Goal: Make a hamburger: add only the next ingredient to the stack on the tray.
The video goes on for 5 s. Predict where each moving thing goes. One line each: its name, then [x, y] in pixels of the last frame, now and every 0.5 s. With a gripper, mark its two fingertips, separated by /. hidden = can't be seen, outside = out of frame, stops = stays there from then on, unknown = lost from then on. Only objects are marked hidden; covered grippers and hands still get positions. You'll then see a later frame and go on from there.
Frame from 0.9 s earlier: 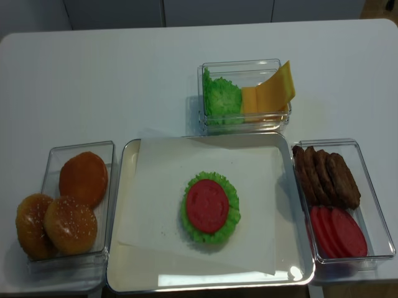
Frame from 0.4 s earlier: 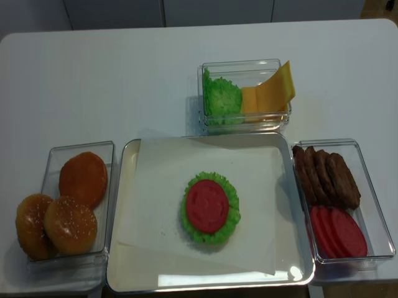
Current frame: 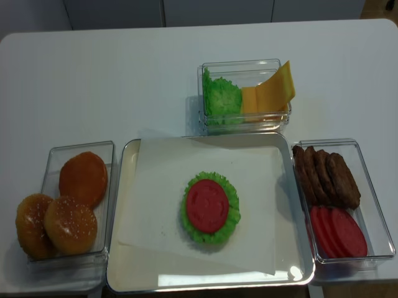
brown meat patty: [305, 176] [305, 176] [305, 176] [305, 176] [305, 176] [305, 176] [305, 175] [308, 170] [314, 156] [306, 139] [239, 170]
black robot gripper: outside outside outside outside [312, 156]/[346, 149] [295, 169]/[317, 163] [297, 167]/[310, 164] [300, 161]/[313, 158] [306, 148]/[319, 145] [300, 138]/[314, 135] [232, 173]/[245, 166]

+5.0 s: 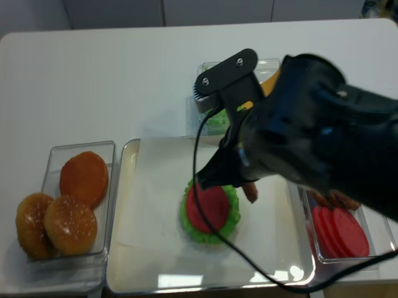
brown meat patty: [241, 170] [219, 172] [218, 181] [217, 189] [210, 206] stops
black robot gripper: [234, 173]/[247, 166] [212, 174]/[225, 167] [210, 182]/[223, 175] [207, 189]/[221, 181] [199, 205]/[236, 177] [219, 186]/[258, 161] [305, 133]/[344, 125] outside outside outside outside

